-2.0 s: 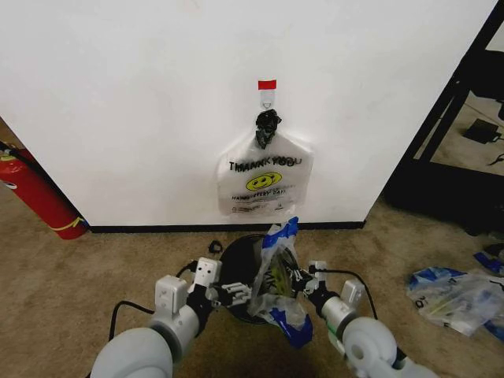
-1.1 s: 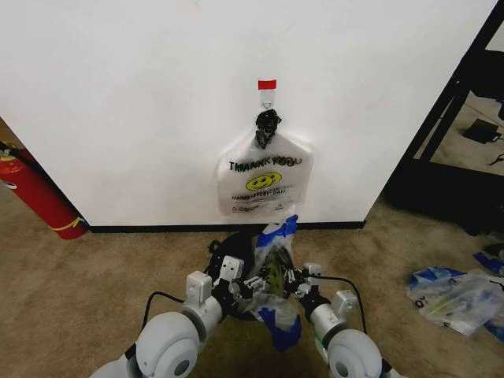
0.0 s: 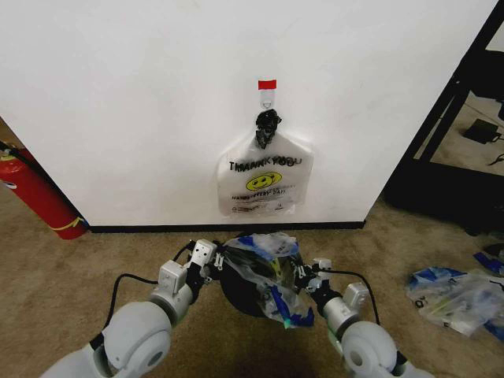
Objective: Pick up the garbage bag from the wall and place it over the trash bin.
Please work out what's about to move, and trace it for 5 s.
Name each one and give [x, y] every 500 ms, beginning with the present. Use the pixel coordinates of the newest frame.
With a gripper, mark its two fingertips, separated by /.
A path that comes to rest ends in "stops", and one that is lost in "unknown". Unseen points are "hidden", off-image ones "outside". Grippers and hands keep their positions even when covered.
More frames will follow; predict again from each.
clear plastic bag with blue handles: [269, 275] [274, 261] [274, 259] [274, 258] [274, 261] [276, 265] [276, 266] [271, 266] [270, 266] [270, 262] [272, 258]
red and black trash bin: [261, 273] [273, 263] [273, 259] [271, 258] [269, 262] [269, 266] [270, 266] [270, 266] [268, 266] [266, 265] [266, 260]
robot's left gripper: [226, 244]/[226, 244] [220, 239]/[220, 239] [226, 229]/[233, 238] [244, 228]/[253, 257] [249, 218]/[255, 244] [272, 244]/[274, 254] [273, 249]/[273, 254] [269, 246]/[270, 271] [269, 250]/[270, 259] [266, 224]/[266, 225] [233, 200]/[233, 200]
robot's right gripper: [290, 255]/[290, 255] [305, 246]/[305, 246] [306, 239]/[305, 239] [304, 239]/[303, 239] [296, 240]/[296, 240] [296, 244]/[296, 244] [298, 244]/[298, 244] [297, 244]/[297, 244] [295, 243]/[295, 243] [296, 242]/[296, 242] [303, 238]/[303, 238]

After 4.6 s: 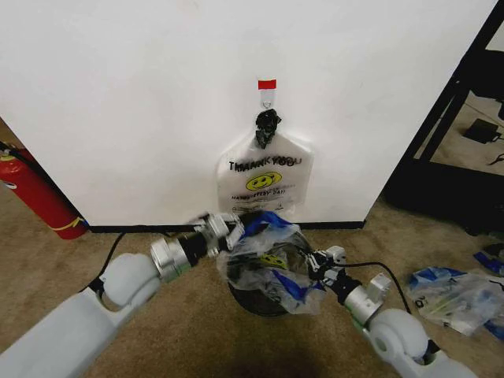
clear plastic bag with blue handles: [270, 261] [272, 257] [274, 254] [274, 253] [273, 251] [270, 250] [269, 250] [271, 249] [276, 240] [276, 234] [270, 238]
red and black trash bin: [266, 265] [267, 259] [267, 254] [270, 251] [271, 249] [269, 249] [268, 249] [270, 246] [276, 235] [279, 229] [273, 236]
robot's left gripper: [257, 210]/[257, 210] [235, 205]/[235, 205] [233, 207]/[234, 207] [190, 198]/[206, 202] [233, 265]/[265, 271] [260, 272]/[290, 273] [270, 270]/[293, 271] [276, 269]/[282, 270] [266, 270]/[266, 270] [240, 264]/[241, 264] [222, 255]/[223, 255]
robot's right gripper: [296, 242]/[296, 242] [302, 235]/[302, 235] [302, 233]/[302, 233] [302, 243]/[302, 243] [302, 246]/[302, 245] [299, 245]/[299, 245] [300, 243]/[299, 243] [300, 241]/[300, 241] [309, 234]/[309, 234] [312, 231]/[312, 231] [311, 238]/[311, 238]

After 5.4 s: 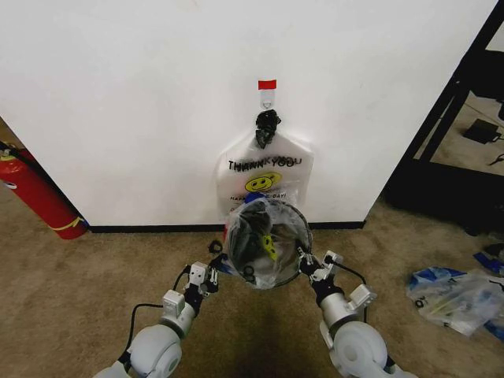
clear plastic bag with blue handles: [264, 242] [257, 250] [252, 246] [254, 246] [253, 248] [237, 250] [231, 257] [228, 256] [226, 256] [223, 256] [219, 255]
red and black trash bin: [268, 242] [258, 251] [260, 244] [261, 244] [260, 246] [239, 250] [232, 258] [230, 257] [228, 257] [225, 256] [222, 255]
robot's left gripper: [219, 257]/[219, 257] [209, 256]/[214, 257] [173, 262]/[191, 272] [188, 260]/[210, 278] [196, 248]/[216, 277] [238, 256]/[255, 260] [235, 251]/[236, 251] [225, 247]/[225, 247] [216, 246]/[217, 246] [232, 257]/[232, 257] [238, 252]/[238, 252]
robot's right gripper: [299, 240]/[299, 240] [290, 245]/[290, 245] [289, 244]/[289, 244] [288, 244]/[288, 244] [288, 245]/[288, 245] [269, 241]/[269, 241] [264, 245]/[264, 245] [259, 245]/[259, 245] [260, 243]/[260, 243] [257, 242]/[257, 242] [252, 242]/[252, 243]

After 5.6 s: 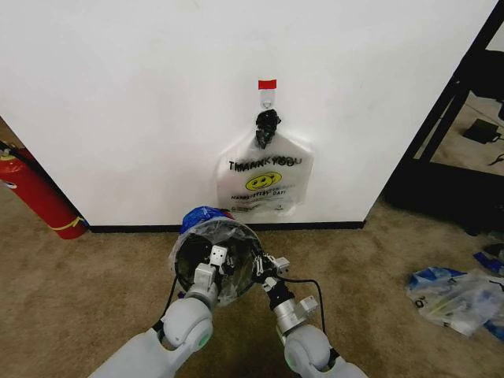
clear plastic bag with blue handles: [215, 254] [214, 256] [212, 257] [217, 258] [212, 260] [209, 265] [215, 269] [215, 262] [234, 244] [243, 239] [243, 238]
red and black trash bin: [218, 254] [217, 253] [216, 253] [220, 253] [216, 254] [213, 258] [219, 262] [219, 256] [237, 245] [249, 236] [249, 236]
robot's left gripper: [229, 247]/[230, 247] [215, 246]/[215, 246] [203, 240]/[203, 240] [216, 248]/[216, 248] [221, 252]/[221, 252] [213, 250]/[213, 250] [206, 244]/[206, 244] [222, 251]/[222, 251] [231, 263]/[231, 263] [191, 251]/[204, 259] [195, 269]/[202, 272]
robot's right gripper: [252, 240]/[252, 241] [252, 239]/[252, 239] [252, 238]/[252, 238] [255, 237]/[255, 237] [248, 240]/[248, 240] [246, 242]/[245, 242] [252, 243]/[252, 243] [252, 240]/[252, 240] [268, 236]/[268, 236] [279, 235]/[279, 235] [280, 235]/[280, 235]

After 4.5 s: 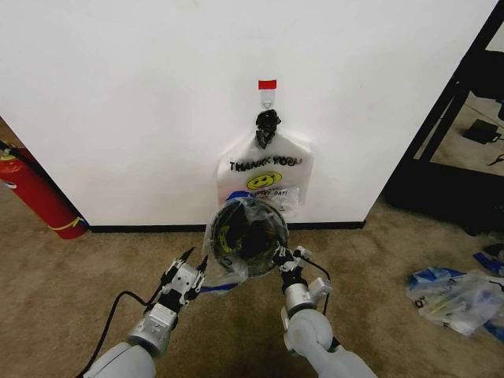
clear plastic bag with blue handles: [243, 239] [243, 238] [243, 238] [244, 237] [244, 248] [237, 273] [232, 283] [234, 274] [253, 278] [264, 280] [266, 279]
red and black trash bin: [249, 236] [249, 236] [249, 236] [250, 236] [249, 248] [242, 273] [236, 283] [240, 274] [257, 277] [268, 279] [270, 278]
robot's left gripper: [191, 251]/[204, 259] [195, 269]/[202, 272] [191, 257]/[191, 257] [208, 267]/[211, 269] [190, 232]/[205, 246] [199, 203]/[221, 228] [193, 210]/[212, 234] [187, 196]/[213, 216] [171, 197]/[203, 206] [175, 206]/[207, 216] [176, 209]/[208, 220]
robot's right gripper: [279, 235]/[279, 235] [280, 235]/[280, 235] [280, 239]/[280, 238] [280, 237]/[280, 237] [280, 241]/[280, 241] [273, 252]/[273, 252] [261, 262]/[261, 262] [265, 260]/[265, 260] [294, 276]/[294, 276] [300, 272]/[296, 270] [308, 275]/[291, 267]

